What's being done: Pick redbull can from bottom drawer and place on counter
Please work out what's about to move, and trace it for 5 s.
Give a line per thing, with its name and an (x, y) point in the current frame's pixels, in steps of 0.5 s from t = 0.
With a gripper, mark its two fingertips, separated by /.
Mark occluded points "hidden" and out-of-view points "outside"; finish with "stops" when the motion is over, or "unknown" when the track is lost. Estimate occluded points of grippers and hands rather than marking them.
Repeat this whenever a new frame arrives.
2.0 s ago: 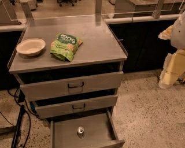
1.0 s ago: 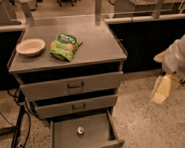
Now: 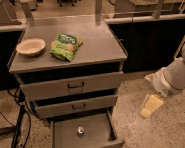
robot gripper: (145, 77)/(141, 117) (138, 85)/(135, 121) (136, 88)/(132, 123) (131, 94)/(126, 126) (125, 101)/(119, 131) (122, 107)/(116, 136) (120, 109)/(114, 137) (116, 113)/(112, 140) (114, 114)/(111, 140) (111, 116)/(108, 140) (109, 116)/(105, 139)

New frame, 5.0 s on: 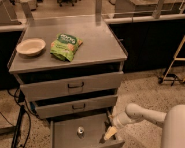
robot gripper: (109, 116)/(105, 139) (106, 118)/(102, 140) (104, 119)/(99, 140) (102, 119)/(97, 140) (97, 116)/(92, 136) (94, 113)/(90, 133) (92, 114)/(89, 134) (92, 116)/(89, 138) (91, 117)/(88, 139) (92, 117)/(88, 139) (92, 118)/(88, 140)

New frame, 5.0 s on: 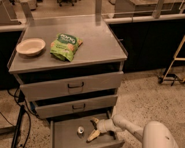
silver Red Bull can: (81, 132) (81, 132) (81, 132) (81, 132) (81, 132) (81, 132) (81, 132) (80, 132) (80, 132) (80, 130) (80, 128)
robot gripper: (92, 118)/(88, 140) (90, 119)/(87, 141) (89, 119)/(86, 140) (85, 120)/(83, 141) (83, 122)/(81, 144) (82, 124)/(79, 144) (80, 127)/(78, 140) (79, 129)/(77, 137) (79, 128)/(77, 136) (79, 127)/(77, 134) (79, 125)/(77, 133)

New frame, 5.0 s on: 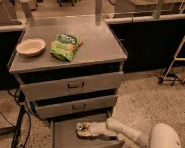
silver Red Bull can: (80, 128) (81, 128) (84, 127) (86, 125) (88, 121) (89, 119) (90, 117) (93, 112) (93, 107) (92, 107) (92, 104)
robot gripper: (79, 125)/(77, 133) (80, 124)/(78, 132) (84, 123)/(82, 131) (85, 122)/(82, 130) (88, 117)/(85, 126) (88, 116)/(86, 124) (90, 114)/(87, 122) (93, 108)/(89, 117) (93, 103)/(89, 112) (92, 103)/(89, 112) (92, 100)/(88, 110)

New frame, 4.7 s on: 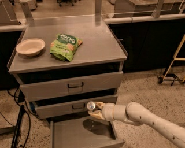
silver Red Bull can: (92, 107) (92, 103) (92, 99) (93, 92) (94, 84) (94, 83) (95, 75) (96, 69) (99, 63) (99, 63) (99, 56)
robot gripper: (92, 103)/(88, 112) (92, 99)/(88, 109) (92, 95)/(88, 105) (93, 87)/(89, 98) (94, 79)/(90, 91) (94, 78)/(90, 89) (95, 70)/(91, 82) (97, 63)/(93, 75) (100, 57)/(95, 70) (100, 57)/(95, 70) (100, 50)/(95, 64)

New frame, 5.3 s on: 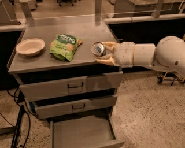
silver Red Bull can: (99, 50) (100, 47) (101, 44) (103, 40) (104, 37) (101, 38) (99, 38) (97, 40) (96, 42) stops
robot gripper: (100, 44)/(95, 59) (101, 41)/(96, 56) (102, 37)/(98, 52) (104, 33)/(99, 47) (106, 30)/(100, 43) (103, 30)/(98, 42) (100, 31)/(95, 40) (99, 33)/(94, 42) (97, 34)/(93, 43) stops

